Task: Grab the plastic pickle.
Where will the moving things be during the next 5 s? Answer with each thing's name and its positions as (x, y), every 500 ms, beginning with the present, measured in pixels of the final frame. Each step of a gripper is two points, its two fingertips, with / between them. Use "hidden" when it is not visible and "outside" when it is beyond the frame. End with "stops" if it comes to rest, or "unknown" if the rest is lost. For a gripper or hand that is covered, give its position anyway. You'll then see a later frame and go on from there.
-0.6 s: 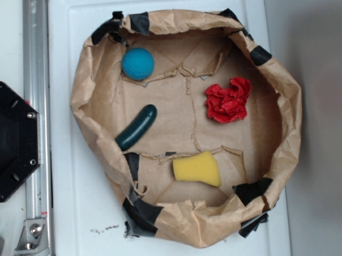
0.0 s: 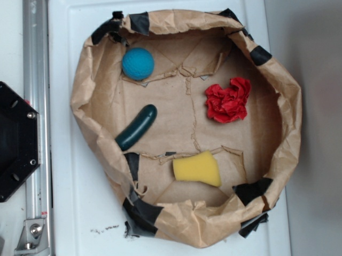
dark green plastic pickle: (137, 128) (137, 128) (137, 128) (137, 128) (137, 128) (137, 128) (137, 128) (137, 128) (137, 128) (143, 121) (166, 98)
black robot gripper: outside outside outside outside (122, 97)/(137, 138) (134, 101)/(151, 137) (132, 107)/(149, 139) (131, 110)/(147, 139) (131, 112)/(147, 138) (141, 113)/(150, 131) (168, 83)/(176, 113)

